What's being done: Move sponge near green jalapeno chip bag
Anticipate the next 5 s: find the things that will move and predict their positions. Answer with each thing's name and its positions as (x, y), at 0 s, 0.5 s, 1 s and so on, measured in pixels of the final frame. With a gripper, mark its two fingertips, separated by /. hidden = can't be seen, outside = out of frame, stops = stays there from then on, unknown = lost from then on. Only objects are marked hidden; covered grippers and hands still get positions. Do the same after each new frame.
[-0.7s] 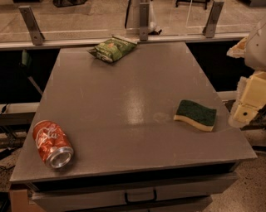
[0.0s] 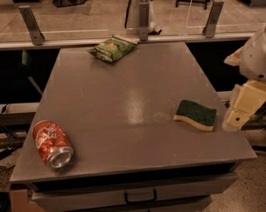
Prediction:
green and yellow sponge: (196, 115) (196, 115) (196, 115) (196, 115) (196, 115) (198, 101) (205, 82) (190, 70) (175, 58) (151, 44) (135, 40)
robot gripper with yellow fingers: (227, 128)/(225, 61) (214, 131)/(217, 73) (207, 132)/(211, 83) (203, 131)/(206, 93) (199, 130)/(201, 102) (201, 114)/(204, 93) (209, 96)/(212, 75) (194, 84)/(197, 63) (179, 72)/(183, 51) (155, 59)/(159, 39) (139, 53)/(143, 36)

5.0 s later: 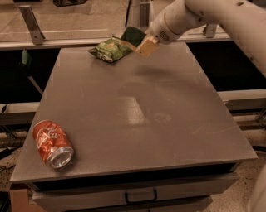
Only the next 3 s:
green and yellow sponge: (135, 40) (134, 42) (133, 47) (134, 50) (134, 52) (134, 55) (135, 57)
robot gripper with yellow fingers: (139, 53)/(143, 36) (137, 55)/(141, 39) (135, 58)/(139, 43) (136, 60)/(140, 46) (136, 61)/(143, 44) (137, 60)/(147, 41) (138, 59)/(151, 38)

